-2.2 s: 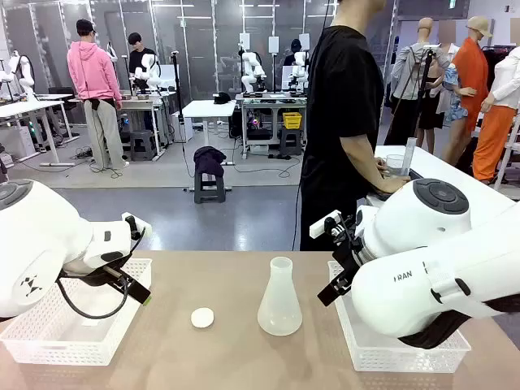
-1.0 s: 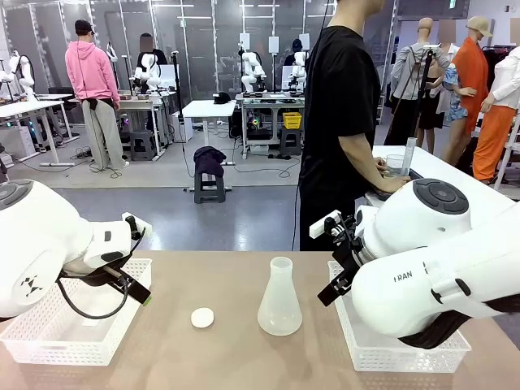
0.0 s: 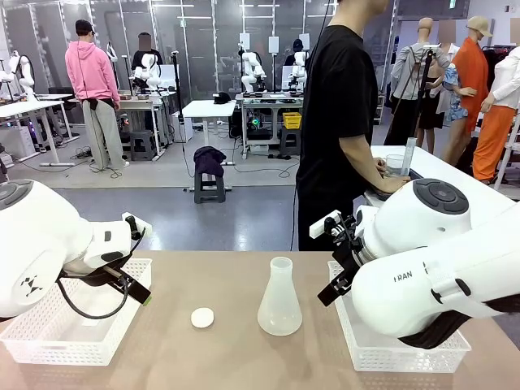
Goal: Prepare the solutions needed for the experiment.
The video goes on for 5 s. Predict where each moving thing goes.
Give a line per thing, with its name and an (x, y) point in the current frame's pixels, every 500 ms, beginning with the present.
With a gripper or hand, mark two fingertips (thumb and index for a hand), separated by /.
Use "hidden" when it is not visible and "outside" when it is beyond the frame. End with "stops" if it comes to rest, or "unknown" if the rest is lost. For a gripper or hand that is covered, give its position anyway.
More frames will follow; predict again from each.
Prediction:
clear graduated cylinder: (406, 164) (406, 164) (406, 164) (406, 164) (389, 162) (361, 159) (291, 164) (260, 169) (230, 174) (220, 185) (219, 197)
clear plastic beaker with handle: (395, 167) (395, 167) (395, 167) (395, 167) (394, 164) (392, 161) (349, 166) (321, 172) (294, 179) (289, 196) (292, 213)
hand on the left: (401, 177)/(409, 179) (401, 177)/(409, 179) (401, 177)/(409, 179) (401, 177)/(409, 179) (386, 175)/(392, 179) (359, 171)/(363, 179) (292, 175)/(293, 184) (264, 181)/(263, 193) (236, 188)/(232, 201) (227, 201)/(220, 216) (227, 215)/(218, 231)
hand on the right: (383, 161)/(386, 168) (383, 161)/(386, 169) (383, 162)/(386, 169) (383, 162)/(387, 170) (381, 159)/(385, 166) (379, 153)/(379, 160) (339, 154)/(344, 163) (318, 160)/(326, 169) (297, 166)/(308, 175) (295, 181)/(308, 194) (300, 196)/(312, 212)
robot's left gripper: (145, 300)/(119, 282) (145, 300)/(119, 282) (150, 297)/(125, 280) (138, 271)/(118, 268) (109, 237)/(106, 254) (108, 238)/(116, 262) (106, 238)/(114, 262) (95, 244)/(107, 271) stops
robot's right gripper: (352, 278)/(325, 299) (352, 278)/(325, 299) (357, 268)/(329, 288) (361, 259)/(331, 270) (355, 269)/(335, 255) (350, 267)/(336, 245) (348, 265)/(337, 242) (351, 257)/(349, 230) (372, 247)/(363, 238) (356, 236)/(345, 250) (362, 236)/(352, 247)

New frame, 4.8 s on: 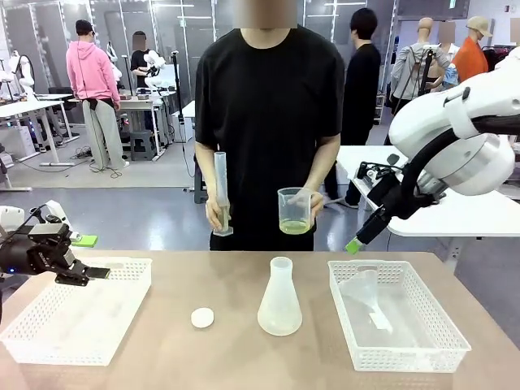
clear graduated cylinder: (222, 194) (214, 202) (202, 206) (201, 210) (198, 213) (195, 216) (209, 215) (219, 214) stops
clear plastic beaker with handle: (295, 210) (288, 218) (284, 219) (283, 219) (282, 218) (281, 218) (285, 219) (288, 220) (289, 222) (284, 222) (282, 221)
hand on the left: (229, 212)/(220, 227) (223, 219)/(214, 237) (211, 225)/(203, 242) (210, 228)/(202, 245) (208, 231)/(201, 248) (206, 234)/(200, 250) (219, 230)/(213, 248) (230, 227)/(223, 247) (229, 228)/(222, 246) stops
hand on the right: (302, 194)/(314, 210) (297, 199)/(309, 214) (290, 200)/(303, 214) (288, 199)/(302, 213) (285, 198)/(300, 211) (283, 197)/(298, 210) (288, 199)/(303, 212) (293, 200)/(308, 214) (295, 202)/(309, 217) (291, 202)/(304, 219) (289, 202)/(302, 219)
robot's right gripper: (360, 236)/(350, 248) (364, 236)/(356, 249) (370, 238)/(378, 260) (367, 239)/(381, 262) (368, 246)/(383, 267) (361, 256)/(379, 273) (359, 268)/(379, 282) (359, 274)/(380, 285) (362, 278)/(379, 285) (366, 283)/(374, 285) (371, 284)/(372, 285)

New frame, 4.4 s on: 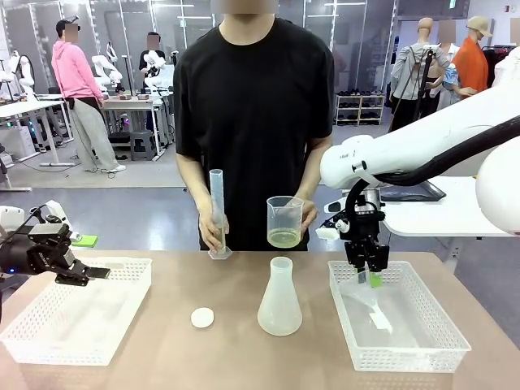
translucent plastic funnel: (364, 295) (366, 290) (367, 285) (367, 263) (371, 233) (373, 212) (373, 202) (373, 203) (344, 203) (313, 212) (283, 220)
robot's right gripper: (365, 282)/(375, 285) (371, 284)/(371, 285) (373, 282)/(374, 282) (377, 256)/(378, 256) (384, 229)/(384, 230) (388, 209)/(388, 210) (388, 208)/(388, 209) (388, 208)/(388, 210) (360, 209)/(360, 210) (314, 220)/(315, 221) (292, 225)/(292, 226)

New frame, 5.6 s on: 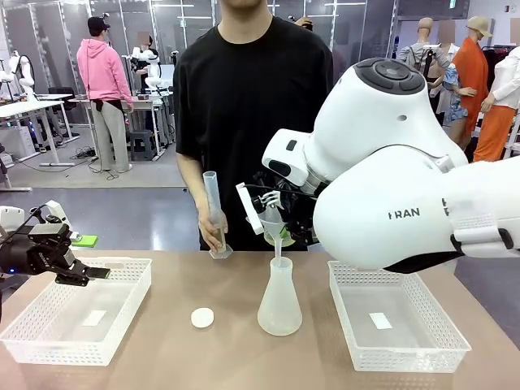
translucent plastic funnel: (273, 228) (270, 244) (274, 254) (276, 259) (277, 260) (278, 259) stops
clear plastic beaker with handle: (280, 220) (281, 221) (281, 221) (281, 221) (282, 221) (283, 221) (284, 221) (285, 221) (286, 220) (287, 219) (295, 216)
robot's right gripper: (284, 232)/(284, 233) (281, 240)/(282, 241) (286, 252)/(286, 254) (287, 260)/(288, 262) (285, 257)/(290, 267) (283, 248)/(295, 277) (283, 244)/(299, 281) (282, 243)/(299, 281) (282, 243)/(299, 281) (286, 229)/(302, 268) (333, 200)/(344, 242)

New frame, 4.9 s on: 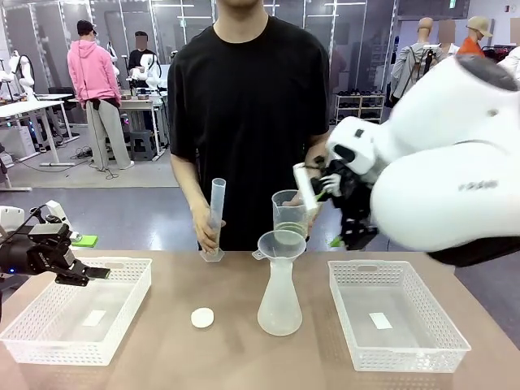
clear graduated cylinder: (215, 220) (219, 217) (221, 224) (220, 224) (217, 223) (216, 221) (217, 219) (218, 217) (219, 214) (220, 210) (223, 206)
clear plastic beaker with handle: (290, 217) (314, 212) (315, 215) (314, 214) (312, 211) stops
hand on the left: (224, 223)/(215, 245) (211, 219)/(207, 239) (215, 219)/(211, 237) (215, 216)/(211, 235) (215, 214)/(210, 233) (215, 212)/(210, 231) (217, 210)/(211, 229) (219, 208)/(211, 227) (220, 205)/(212, 223) (222, 201)/(214, 219) (225, 196)/(217, 214)
hand on the right: (292, 199)/(310, 221) (310, 193)/(338, 223) (312, 195)/(343, 221) (311, 192)/(341, 217) (309, 188)/(337, 212) (308, 185)/(335, 209) (307, 184)/(335, 207) (307, 183)/(335, 206) (306, 182)/(334, 202) (302, 181)/(329, 197) (296, 180)/(320, 193)
robot's right gripper: (320, 202)/(332, 244) (388, 216)/(389, 251) (392, 219)/(391, 254) (394, 245)/(382, 264) (395, 268)/(381, 248) (375, 260)/(372, 223) (368, 266)/(365, 228) stops

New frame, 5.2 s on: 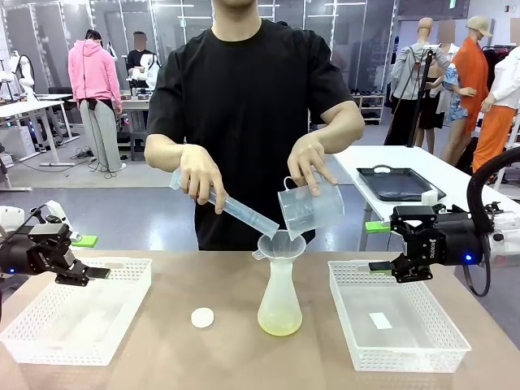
clear graduated cylinder: (224, 204) (226, 207) (216, 210) (213, 210) (215, 211) (241, 208) (318, 211) (346, 252) (354, 255) stops
clear plastic beaker with handle: (311, 208) (315, 201) (300, 211) (295, 211) (299, 212) (336, 217) (387, 243) (391, 276) (392, 284) stops
hand on the left: (226, 195)/(219, 213) (222, 199)/(217, 218) (219, 210)/(220, 228) (218, 213)/(219, 231) (219, 214)/(222, 231) (241, 207)/(245, 231) (316, 209)/(324, 231) (349, 247)/(349, 267) (344, 250)/(344, 269) (234, 229)/(228, 236) (187, 248)/(182, 257)
hand on the right: (295, 180)/(316, 194) (308, 181)/(338, 200) (299, 194)/(320, 218) (298, 192)/(311, 221) (301, 189)/(314, 211) (330, 193)/(349, 206) (375, 215)/(398, 224) (393, 247)/(414, 257) (396, 249)/(419, 262) (335, 235)/(342, 245) (303, 241)/(308, 249)
robot's right gripper: (369, 267)/(366, 229) (369, 267)/(366, 229) (369, 267)/(366, 229) (365, 264)/(361, 227) (336, 237)/(325, 208) (322, 236)/(306, 220) (319, 231)/(300, 225) (320, 232)/(301, 226) (316, 227)/(297, 222) (310, 228)/(292, 226) (309, 236)/(292, 235)

